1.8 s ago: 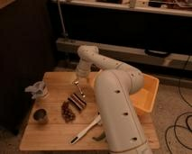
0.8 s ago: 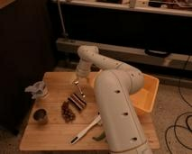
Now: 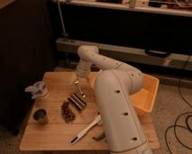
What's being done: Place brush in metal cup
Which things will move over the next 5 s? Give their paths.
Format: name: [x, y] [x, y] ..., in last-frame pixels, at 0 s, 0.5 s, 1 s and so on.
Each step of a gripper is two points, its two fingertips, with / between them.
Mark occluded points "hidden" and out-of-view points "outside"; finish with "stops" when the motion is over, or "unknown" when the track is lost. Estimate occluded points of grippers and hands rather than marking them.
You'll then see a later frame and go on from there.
robot's right gripper: [70, 85]/[86, 83] [70, 85]/[86, 82] [69, 83]/[87, 78] [70, 82]/[89, 78] [71, 84]/[91, 79] [77, 97]/[98, 92] [86, 104]/[108, 103] [89, 109]/[110, 110] [94, 110]/[114, 109] [95, 111]/[113, 109] [93, 114]/[112, 110]

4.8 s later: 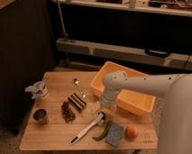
white and black dish brush: [89, 127] [89, 127] [88, 127] [86, 123] [81, 122] [70, 121] [59, 121] [52, 121] [45, 122] [41, 122] [41, 123]
robot's right gripper: [94, 113]/[112, 110] [95, 114]/[110, 111] [100, 114]/[104, 113] [100, 112]/[101, 112] [94, 109]/[96, 109] [82, 105]/[83, 104] [66, 105]/[67, 104] [55, 102]/[56, 101] [44, 103]/[46, 102] [36, 101]/[38, 100] [37, 102]/[38, 101]

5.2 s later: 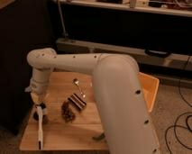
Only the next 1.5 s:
white and black dish brush: [41, 125] [40, 127] [39, 128] [39, 129]
robot's right gripper: [37, 103]/[38, 102] [34, 106]/[37, 104] [27, 111]/[40, 101] [26, 111]/[43, 99]

